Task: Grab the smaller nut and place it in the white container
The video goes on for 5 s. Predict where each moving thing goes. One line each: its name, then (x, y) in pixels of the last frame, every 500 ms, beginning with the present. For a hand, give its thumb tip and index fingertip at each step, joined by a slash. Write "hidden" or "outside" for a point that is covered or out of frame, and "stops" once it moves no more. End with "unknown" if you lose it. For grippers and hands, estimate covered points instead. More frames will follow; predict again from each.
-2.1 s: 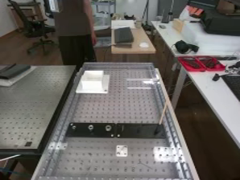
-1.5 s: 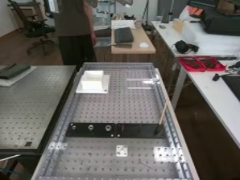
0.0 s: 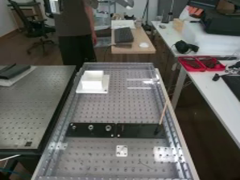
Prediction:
white and gray robot hand: (96, 7)/(122, 1) (96, 7)/(122, 2) (96, 7)/(122, 2) (95, 11)/(124, 3) (94, 14)/(125, 4) (91, 21)/(125, 9) (81, 42)/(114, 29) (69, 67)/(94, 57) (60, 91)/(81, 85) (60, 107)/(75, 99) (64, 115)/(75, 108)
human hand in black glove on the left: outside outside outside outside outside outside outside (55, 2)/(61, 4) (56, 8)/(62, 12) (57, 14)/(62, 18) (57, 17)/(62, 22)
bare human hand on the right: (93, 43)/(95, 46) (93, 43)/(95, 46) (93, 43)/(95, 46) (92, 43)/(94, 46) (92, 42)/(94, 46) (91, 42)/(93, 46) outside (71, 45)/(76, 48) (69, 45)/(76, 48) stops

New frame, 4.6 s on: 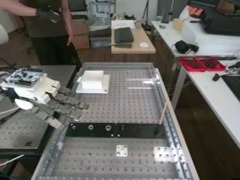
white and gray robot hand: (61, 109)/(74, 102) (64, 116)/(75, 108) (67, 120)/(76, 113) (68, 124)/(77, 118) (68, 126)/(77, 122) (70, 128)/(78, 124) (71, 129)/(78, 126) stops
human hand in black glove on the left: (57, 15)/(62, 19) (57, 17)/(62, 22) (59, 20)/(63, 25) (60, 23)/(64, 27) (60, 25)/(65, 29) (61, 26)/(65, 31) (61, 27)/(66, 31) (61, 27)/(66, 32) (61, 27)/(66, 32) (62, 28)/(66, 32) (63, 29)/(66, 32)

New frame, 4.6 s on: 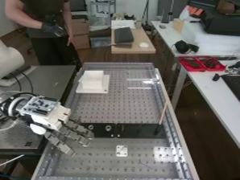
white and gray robot hand: (72, 129)/(78, 126) (72, 129)/(77, 127) (72, 129)/(77, 127) (72, 129)/(77, 127) (72, 129)/(77, 127) (73, 129)/(77, 127) (73, 129)/(77, 127) (74, 128)/(78, 126) (74, 125)/(78, 122) (72, 109)/(77, 107) (82, 87)/(87, 85)
human hand in black glove on the left: (62, 28)/(66, 32) (63, 29)/(66, 32) (63, 29)/(66, 32) (64, 30)/(66, 32) (64, 30)/(66, 32) (64, 30)/(67, 32) (64, 30)/(67, 32) (65, 29)/(68, 31) (66, 27)/(68, 29) (67, 16)/(70, 18) (71, 11)/(74, 12)

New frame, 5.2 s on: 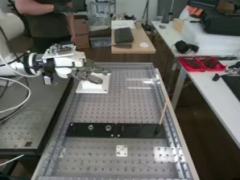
white and gray robot hand: (87, 77)/(91, 76) (89, 76)/(94, 75) (92, 75)/(97, 73) (94, 74)/(99, 73) (92, 72)/(104, 69) (89, 56)/(110, 50) (85, 40)/(112, 33) (83, 30)/(113, 21) (83, 29)/(115, 19) stops
human hand in black glove on the left: (72, 10)/(75, 11) (75, 13)/(79, 13) (77, 15)/(82, 15) (79, 17)/(86, 18) (74, 13)/(80, 13) outside outside outside outside outside outside
bare human hand on the right: (71, 44)/(75, 47) (71, 44)/(75, 47) (71, 44)/(75, 47) (71, 44)/(75, 48) (82, 41)/(88, 44) (113, 35)/(123, 32) outside (114, 38)/(123, 36) (114, 38)/(124, 35) (114, 38)/(124, 34) (114, 38)/(123, 33)

